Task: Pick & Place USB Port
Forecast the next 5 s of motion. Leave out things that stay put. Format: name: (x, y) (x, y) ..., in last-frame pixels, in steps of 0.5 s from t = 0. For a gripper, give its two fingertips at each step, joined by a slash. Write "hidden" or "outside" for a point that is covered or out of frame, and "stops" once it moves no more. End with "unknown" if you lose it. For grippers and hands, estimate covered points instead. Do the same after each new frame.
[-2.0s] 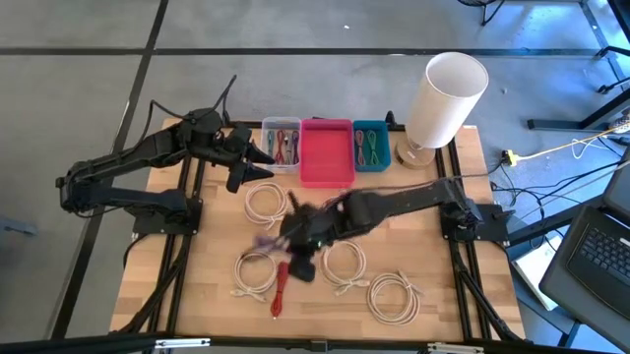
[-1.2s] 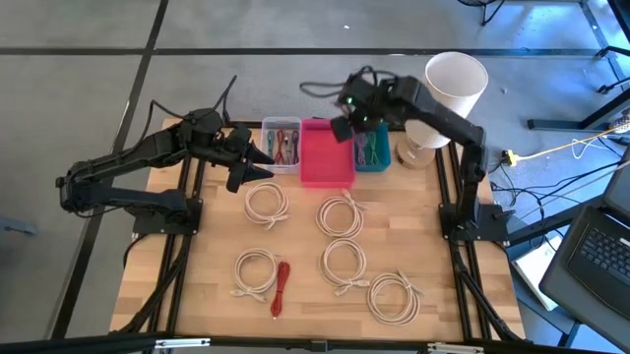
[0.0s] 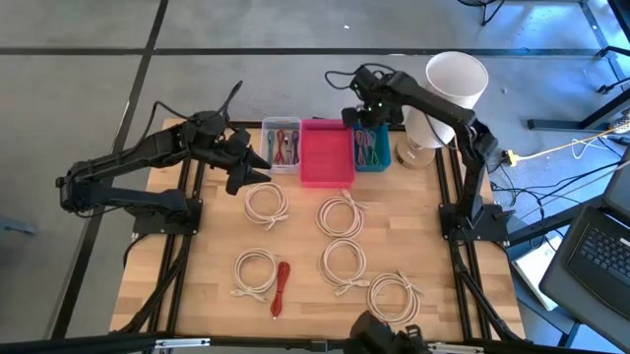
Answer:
purple bundled cable: (365, 133) (365, 141) (366, 146) stops
robot's left gripper: (271, 168)/(270, 179) (271, 169)/(270, 180) (270, 170)/(269, 181) (270, 170)/(269, 181) (270, 170)/(269, 181) (270, 170)/(269, 181) (252, 196)/(256, 204) (289, 241)/(293, 247) (292, 291)/(300, 293) (268, 287)/(280, 290) (270, 295)/(281, 300)
robot's right gripper: (365, 127)/(365, 127) (367, 135)/(367, 135) (367, 143)/(367, 143) (368, 151)/(368, 151) (362, 146)/(368, 146) (356, 134)/(364, 134) (350, 194)/(354, 188) (353, 214)/(357, 206) stops

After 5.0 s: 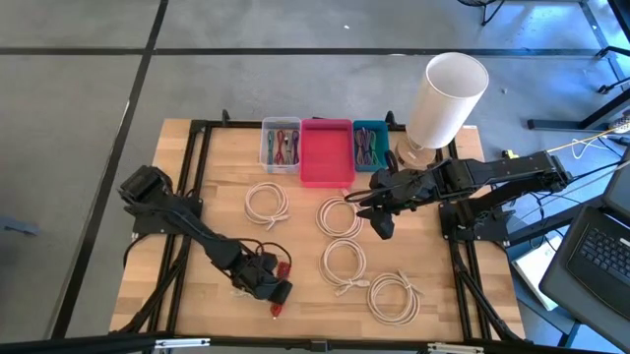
red bundled cable: (280, 288) (281, 288) (292, 279) (321, 242) (334, 203) (330, 190) (326, 188) (330, 183) (345, 150) (367, 102) (368, 116)
robot's left gripper: (270, 295)/(281, 300) (276, 293)/(287, 298) (287, 290)/(288, 290) (322, 257)/(323, 258) (337, 209)/(337, 210) (332, 201)/(332, 202) (332, 197)/(332, 197) (331, 201)/(330, 202) (334, 204)/(325, 213) (330, 212)/(321, 220) (329, 215)/(319, 222)
robot's right gripper: (357, 215)/(360, 206) (357, 215)/(360, 206) (359, 221)/(362, 211) (359, 222)/(362, 213) (340, 207)/(341, 197) (336, 187)/(338, 179) (319, 194)/(321, 185) (319, 189)/(320, 188) (348, 152)/(349, 151) (361, 99)/(363, 98) (366, 119)/(368, 119)

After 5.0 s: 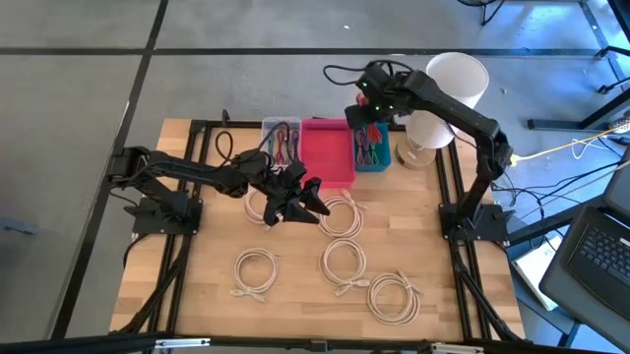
red bundled cable: (368, 116) (366, 129) (367, 138) (366, 144) (361, 145) stops
white coiled cable: (340, 215) (340, 215) (340, 215) (340, 215) (340, 215) (340, 215) (340, 215) (340, 215) (340, 215) (338, 202) (337, 184)
robot's left gripper: (329, 215)/(319, 222) (328, 220)/(317, 228) (327, 224)/(316, 232) (326, 232)/(315, 240) (325, 234)/(314, 242) (325, 235)/(314, 243) (327, 230)/(317, 238) (311, 213)/(301, 218) (268, 158)/(259, 169) (241, 140)/(235, 154) (243, 141)/(237, 154)
robot's right gripper: (366, 119)/(368, 119) (362, 129)/(364, 129) (364, 137)/(366, 137) (367, 144)/(369, 144) (358, 137)/(367, 139) (351, 128)/(360, 129) (338, 159)/(344, 156) (334, 230)/(339, 223) (324, 240)/(329, 231) (326, 236)/(329, 232) (333, 241)/(334, 240)

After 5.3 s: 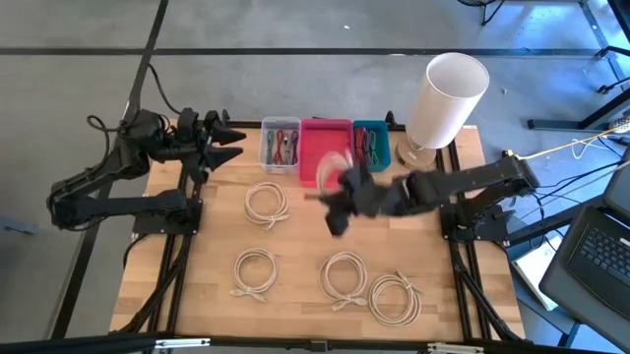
white coiled cable: (336, 174) (317, 111) (319, 138) (325, 149) stops
white coiled cable: (266, 205) (266, 205) (266, 205) (266, 205) (266, 205) (266, 205) (266, 205) (266, 205) (266, 205) (266, 205) (275, 187)
robot's left gripper: (246, 136)/(242, 149) (247, 138)/(244, 149) (247, 137)/(244, 149) (248, 142)/(245, 153) (248, 143)/(246, 154) (249, 156)/(247, 166) (244, 175)/(244, 185) (246, 202)/(243, 216) (258, 210)/(255, 223) (260, 217)/(260, 229) (258, 222)/(258, 224)
robot's right gripper: (322, 198)/(323, 197) (303, 123)/(304, 122) (305, 152)/(306, 151) (312, 157)/(313, 156) (312, 155)/(316, 151) (305, 156)/(313, 149) (301, 178)/(304, 168) (332, 182)/(338, 169) (336, 184)/(342, 171) stops

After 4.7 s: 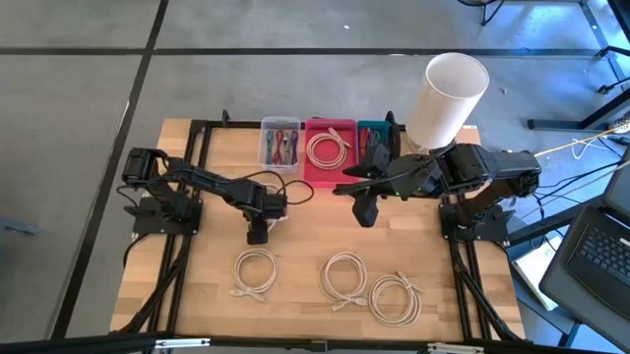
white coiled cable: (266, 205) (281, 175) (296, 145) (313, 123) (333, 134) (330, 145) stops
robot's left gripper: (260, 218)/(260, 228) (257, 224)/(257, 226) (295, 213)/(295, 215) (316, 135)/(316, 137) (330, 154)/(330, 156) (325, 160)/(325, 161) (329, 161)/(329, 162) (329, 159)/(329, 162) (318, 148)/(319, 158) (281, 198)/(280, 208) (252, 235)/(251, 245)
robot's right gripper: (338, 186)/(344, 172) (339, 186)/(346, 173) (339, 186)/(346, 173) (342, 184)/(349, 171) (381, 167)/(392, 157) (383, 169)/(393, 158) (384, 167)/(394, 156) (384, 167)/(394, 156) (385, 167)/(395, 156) (386, 169)/(396, 158) (387, 162)/(398, 152)

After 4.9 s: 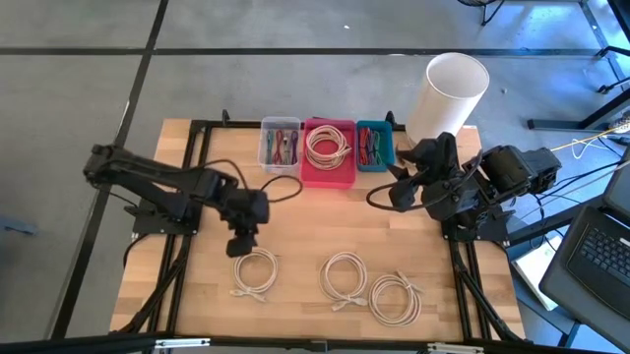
white coiled cable: (255, 272) (255, 272) (255, 272) (254, 271) (268, 269) (323, 200) (332, 175) (330, 161) (327, 146) stops
robot's left gripper: (258, 234)/(257, 245) (246, 239)/(244, 249) (251, 245)/(250, 255) (246, 248)/(246, 256) (266, 259)/(266, 259) (318, 193)/(318, 193) (316, 118)/(316, 118) (325, 131)/(326, 132) (323, 120)/(323, 120) (320, 133)/(320, 133) (328, 133)/(328, 134)
robot's right gripper: (387, 164)/(398, 153) (386, 162)/(397, 152) (386, 162)/(397, 151) (386, 162)/(397, 151) (385, 162)/(396, 151) (383, 176)/(392, 163) (382, 194)/(388, 181) (402, 167)/(407, 152) (420, 195)/(417, 177) (429, 173)/(427, 156) (418, 185)/(415, 169)

